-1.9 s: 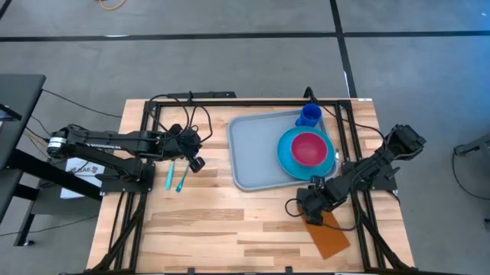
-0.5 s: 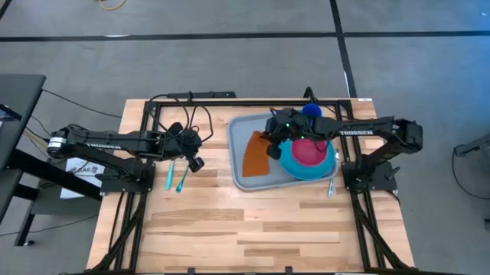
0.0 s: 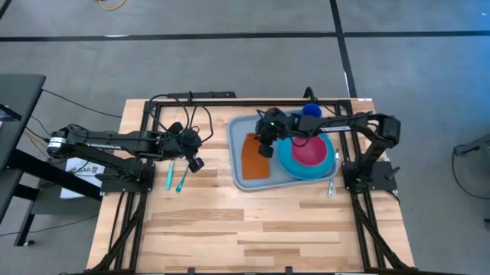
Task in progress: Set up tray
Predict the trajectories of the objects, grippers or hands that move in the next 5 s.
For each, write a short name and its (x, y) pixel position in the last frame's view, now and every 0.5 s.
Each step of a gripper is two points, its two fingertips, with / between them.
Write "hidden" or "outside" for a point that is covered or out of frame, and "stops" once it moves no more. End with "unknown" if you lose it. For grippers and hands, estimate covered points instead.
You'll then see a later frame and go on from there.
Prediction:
orange napkin: (255, 157) (253, 154) (253, 154) (253, 154) (252, 154) (248, 155) (231, 161) (226, 162) stops
grey tray: (281, 150) (281, 150) (281, 150) (281, 150) (280, 150) (277, 152) (260, 158) (256, 160) stops
teal plate: (305, 153) (305, 153) (305, 153) (305, 153) (305, 153) (301, 156) (284, 165) (279, 167) stops
pink bowl: (309, 149) (309, 149) (309, 149) (309, 149) (309, 149) (304, 152) (285, 162) (279, 165) stops
blue mug: (309, 116) (309, 116) (309, 116) (309, 116) (309, 116) (306, 119) (292, 127) (288, 130) stops
robot's left gripper: (202, 144)/(202, 144) (202, 146)/(202, 146) (212, 158)/(212, 158) (246, 174)/(246, 174) (246, 185)/(246, 185) (237, 186)/(237, 186) (218, 190)/(218, 190) (215, 178)/(215, 178) (190, 168)/(190, 168) (184, 168)/(187, 171) (188, 165)/(191, 167)
robot's right gripper: (254, 138)/(254, 135) (252, 140)/(253, 131) (274, 158)/(275, 152) (291, 154)/(291, 153) (295, 155)/(295, 155) (296, 155)/(296, 155) (308, 160)/(308, 160) (311, 174)/(311, 172) (305, 186)/(306, 180) (293, 179)/(296, 173) (290, 187)/(293, 181)

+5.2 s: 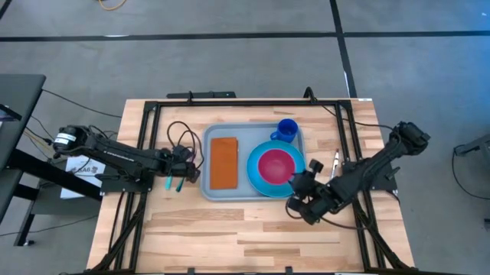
teal-handled spoon: (171, 167) (171, 167) (171, 167) (171, 167) (171, 167) (173, 166) (185, 163) (213, 158) stops
robot's left gripper: (187, 162)/(191, 164) (187, 162)/(190, 165) (181, 162)/(185, 164) (170, 159)/(174, 161) (171, 160)/(176, 162) (173, 162)/(175, 163) (193, 154)/(193, 154) (222, 150)/(222, 150) (218, 146)/(218, 146) (215, 148)/(215, 148) (217, 152)/(217, 152)

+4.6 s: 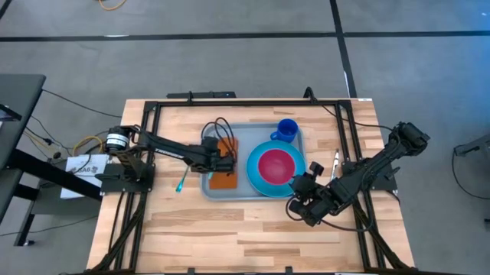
teal-handled knife: (334, 173) (334, 173) (334, 173) (334, 173) (334, 173) (334, 173) (334, 173) (333, 172) (332, 171) (329, 177) (326, 179)
robot's left gripper: (214, 149)/(214, 149) (216, 152)/(217, 152) (219, 151)/(222, 152) (223, 145)/(225, 146) (214, 128)/(216, 131) (194, 113)/(196, 116) (189, 111)/(190, 114) (187, 109)/(190, 111) (187, 111)/(189, 113) (187, 113)/(190, 116) (188, 116)/(190, 119)
robot's right gripper: (290, 184)/(292, 178) (289, 184)/(292, 178) (289, 184)/(292, 178) (291, 188)/(294, 182) (318, 175)/(322, 171) (321, 180)/(330, 176) (328, 180)/(339, 179) (328, 178)/(338, 179) (329, 178)/(334, 178) (324, 187)/(327, 187) (325, 189)/(328, 189)

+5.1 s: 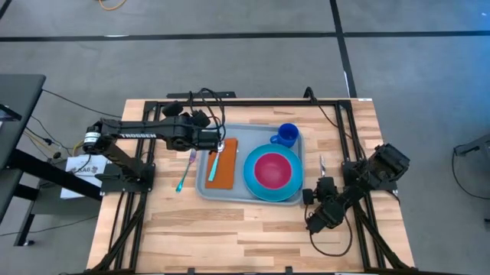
teal-handled knife: (326, 180) (332, 186) (332, 186) (332, 186) (332, 186) (332, 186) (334, 183) (338, 179) (338, 180) (338, 182) hidden
robot's left gripper: (188, 117)/(190, 119) (189, 117)/(190, 120) (189, 120)/(191, 123) (190, 121)/(192, 123) (193, 119)/(195, 122) (193, 119)/(195, 122) (193, 120)/(195, 123) (193, 121)/(194, 123) (193, 122)/(195, 124) (194, 122)/(196, 125) (195, 125)/(197, 128)
robot's right gripper: (326, 188)/(327, 188) (326, 192)/(326, 192) (329, 194)/(332, 193) (329, 188)/(336, 184) (328, 190)/(333, 187) (326, 191)/(331, 189) (334, 182)/(339, 181) (331, 183)/(333, 182) (333, 170)/(333, 170) (334, 171)/(334, 171) (327, 181)/(327, 181)

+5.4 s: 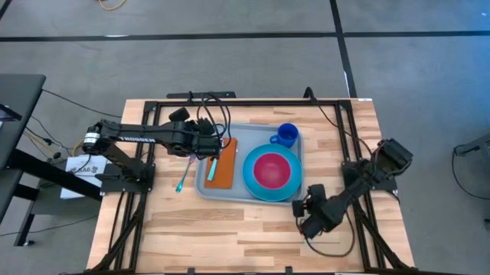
robot's left gripper: (195, 126)/(197, 129) (204, 134)/(206, 137) (241, 192)/(240, 195) (272, 224)/(270, 226) (292, 221)/(290, 223) (297, 220)/(295, 222) (303, 218)/(298, 224) (300, 216)/(296, 223) (296, 223)/(293, 229) (289, 217)/(287, 224) (281, 224)/(279, 231)
robot's right gripper: (311, 203)/(311, 203) (311, 214)/(311, 214) (321, 226)/(321, 226) (329, 254)/(329, 254) (321, 256)/(321, 256) (322, 260)/(322, 260) (314, 258)/(314, 258) (322, 224)/(322, 224) (318, 214)/(318, 214) (308, 215)/(308, 215) (298, 221)/(298, 221)

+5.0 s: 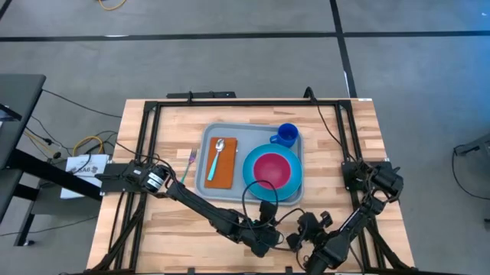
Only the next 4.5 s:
teal-handled knife: hidden (305, 238) (305, 238) (303, 236) (302, 234) (303, 233) (304, 233) (307, 233) (305, 225) (303, 218)
robot's left gripper: (281, 224)/(279, 231) (292, 238)/(290, 247) (294, 239)/(292, 248) (290, 238)/(289, 246) (283, 234)/(282, 242) (283, 228)/(282, 235) stops
robot's right gripper: (298, 221)/(298, 221) (307, 237)/(307, 237) (301, 247)/(301, 247) (294, 242)/(294, 242) (290, 237)/(290, 237) (291, 240)/(291, 240) (308, 243)/(308, 243) (320, 235)/(320, 235) (322, 234)/(322, 234) (323, 227)/(323, 227)

